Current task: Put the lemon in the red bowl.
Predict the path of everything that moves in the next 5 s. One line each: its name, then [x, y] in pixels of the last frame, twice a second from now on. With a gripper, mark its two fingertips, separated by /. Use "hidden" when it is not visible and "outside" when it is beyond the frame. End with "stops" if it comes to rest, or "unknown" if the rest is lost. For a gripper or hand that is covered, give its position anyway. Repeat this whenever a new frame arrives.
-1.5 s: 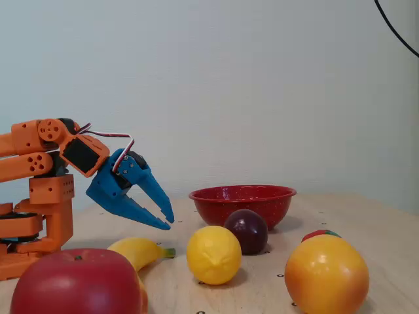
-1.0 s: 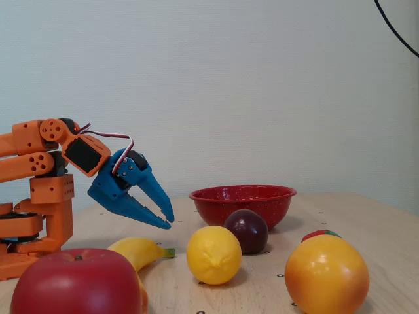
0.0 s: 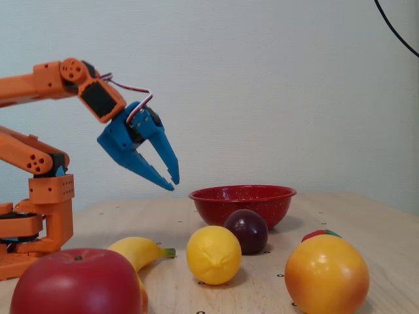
blue robot gripper: [173, 190]/[177, 183] [164, 194]/[186, 190] [156, 198]/[195, 196] [148, 207]/[230, 193] [145, 226]/[258, 196] [151, 245]/[271, 212] [163, 265]/[282, 229] [171, 275]/[288, 240] [177, 279]/[290, 248] [180, 281]/[285, 258] [178, 280]/[274, 269]

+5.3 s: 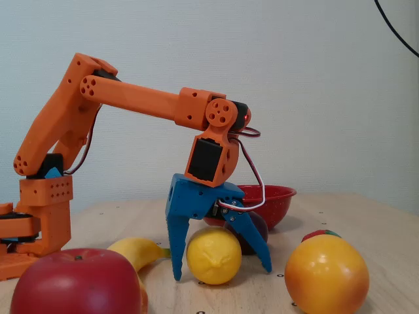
yellow lemon: [214, 255] [217, 255] [205, 238] [207, 193] [217, 139] [227, 138] [236, 185] [235, 205] [227, 209] stops
blue robot gripper: [177, 280]/[270, 271] [185, 275]/[255, 274] [174, 251]/[240, 255] [181, 207]/[239, 205] [198, 158]/[247, 143] [215, 155]/[250, 132] [218, 192]/[254, 168] [215, 191]/[242, 173] [210, 165]/[219, 158] [186, 191]/[191, 185] [184, 211]/[187, 204]

